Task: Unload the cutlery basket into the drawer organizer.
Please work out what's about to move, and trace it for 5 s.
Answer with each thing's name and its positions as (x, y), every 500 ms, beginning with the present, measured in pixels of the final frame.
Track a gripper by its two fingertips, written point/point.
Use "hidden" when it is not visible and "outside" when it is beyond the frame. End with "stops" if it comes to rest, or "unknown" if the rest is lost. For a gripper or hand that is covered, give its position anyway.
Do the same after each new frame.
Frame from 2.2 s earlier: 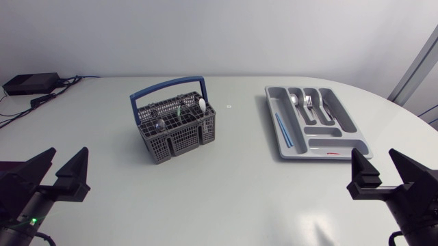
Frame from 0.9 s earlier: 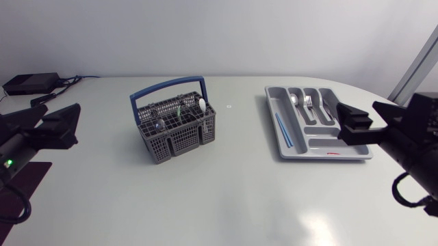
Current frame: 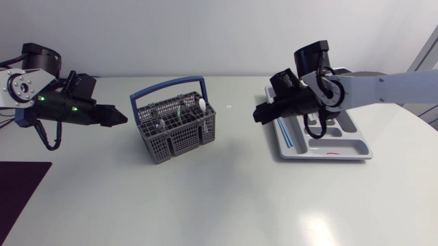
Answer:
grey cutlery basket with blue handle: (177, 126) (178, 125) (183, 129) (193, 134) (198, 137) (200, 139) (203, 140) stops
metal spoon: (162, 134) (164, 133) (167, 136) (172, 140) (175, 143) (177, 145) (180, 147) stops
metal spoon: (192, 124) (194, 123) (198, 129) (204, 139) (208, 143) (211, 144) (214, 145) stops
robot's left gripper: (120, 124)/(131, 125) (132, 135)/(136, 136) (142, 133)/(146, 133) (151, 135)/(154, 136) (161, 145)/(164, 146) (146, 129)/(154, 133) (164, 142)/(177, 158) (170, 137)/(186, 153) (171, 127)/(189, 146) (171, 117)/(172, 150) (175, 140)/(158, 166)
robot's right gripper: (254, 116)/(268, 110) (229, 108)/(230, 107) (217, 114)/(217, 114) (228, 137)/(228, 137) (244, 144)/(244, 144) (250, 134)/(263, 127) (261, 139)/(277, 129) (262, 140)/(279, 130) (263, 141)/(279, 130) (263, 152)/(279, 140) (264, 161)/(279, 147)

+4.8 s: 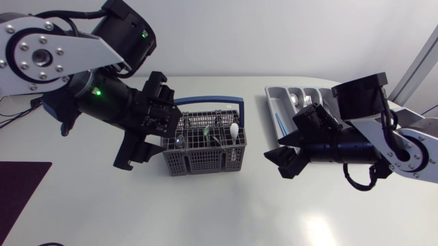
grey cutlery basket with blue handle: (204, 141) (204, 141) (204, 141) (204, 141) (204, 141) (204, 141) (204, 140) (207, 138) (211, 136) stops
metal spoon: (181, 148) (181, 148) (181, 148) (181, 148) (181, 148) (181, 148) (180, 146) (180, 142) (180, 139) (174, 142) (219, 146)
metal spoon: (216, 146) (216, 146) (216, 146) (216, 146) (216, 146) (216, 146) (216, 145) (219, 143) (223, 140) (224, 139) hidden
robot's left gripper: (175, 126)/(163, 157) (184, 135)/(166, 157) (186, 137)/(169, 154) (180, 137)/(165, 151) (183, 139)/(169, 151) (178, 144)/(172, 149) (175, 147)/(172, 150) (176, 143)/(172, 145) (176, 141)/(173, 143) (164, 149)/(161, 152) (199, 153)/(196, 157)
robot's right gripper: (264, 157)/(279, 144) (263, 165)/(278, 151) (263, 169)/(277, 154) (263, 171)/(276, 155) (264, 174)/(277, 158) (264, 174)/(277, 159) (264, 175)/(278, 159) (265, 176)/(279, 160) (265, 174)/(280, 157) (265, 174)/(279, 157) (269, 171)/(288, 145)

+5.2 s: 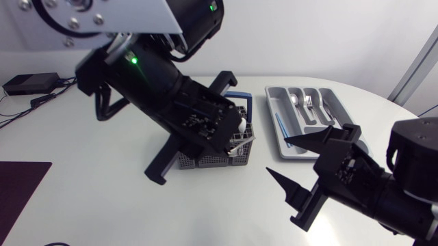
metal spoon: (237, 147) (248, 154) (258, 161) (267, 163) (282, 165) (328, 148) (335, 147) (331, 146) (329, 147) (327, 150) (327, 150)
robot's left gripper: (227, 162)/(224, 165) (245, 177)/(242, 181) (244, 177)/(241, 181) (245, 174)/(241, 180) (249, 113)/(239, 153) (230, 110)/(223, 146) (230, 116)/(224, 151) (225, 128)/(218, 162) (225, 128)/(218, 162) (226, 128)/(218, 163) (227, 122)/(217, 154)
robot's right gripper: (266, 171)/(285, 141) (265, 168)/(278, 144) (254, 170)/(259, 158) (256, 163)/(256, 162) (277, 161)/(277, 161) (322, 143)/(322, 143) (331, 146)/(331, 146) (330, 145)/(330, 145) (331, 147)/(332, 146) (331, 154)/(341, 135) (334, 152)/(351, 129)

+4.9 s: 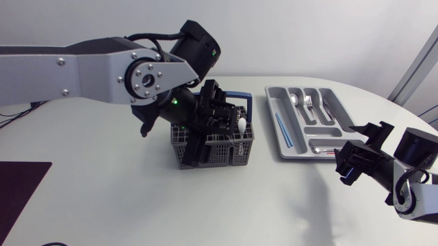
robot's left gripper: (225, 125)/(216, 159) (228, 132)/(215, 156) (231, 130)/(223, 145) (228, 136)/(224, 144) (226, 137)/(224, 140) (225, 126)/(223, 130) (226, 127)/(219, 143) (227, 134)/(219, 148) (226, 133)/(222, 142) (226, 135)/(224, 138) (227, 132)/(226, 133)
robot's right gripper: (334, 152)/(350, 129) (330, 154)/(351, 130) (327, 157)/(349, 132) (327, 160)/(349, 135) (326, 162)/(348, 136) (327, 164)/(350, 138) (327, 167)/(350, 141) (326, 167)/(349, 141) (326, 167)/(349, 141) (324, 171)/(346, 145) (325, 171)/(347, 145)

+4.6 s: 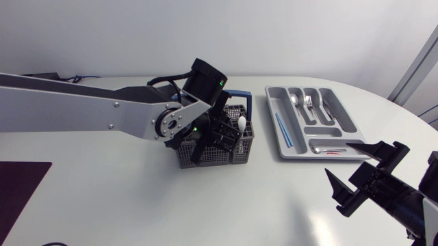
metal spoon: hidden hidden hidden (242, 121) (260, 99) (274, 105) (286, 115) (292, 115) (292, 115) (291, 116) (286, 118)
robot's left gripper: (226, 136)/(225, 137) (227, 129)/(226, 130) (228, 127)/(228, 129) (236, 110)/(235, 112) (253, 90)/(253, 92) (262, 98)/(263, 99) (274, 95)/(275, 97) (279, 99)/(280, 100) (279, 99)/(280, 100) (278, 101)/(279, 102) (276, 98)/(283, 104)
robot's right gripper: (324, 171)/(346, 145) (325, 170)/(348, 144) (328, 172)/(353, 145) (332, 155)/(363, 129) (322, 141)/(352, 117) (305, 137)/(332, 117) (286, 125)/(312, 106) (280, 117)/(298, 103) (280, 114)/(291, 106) (280, 111)/(282, 109) (279, 112)/(280, 112)

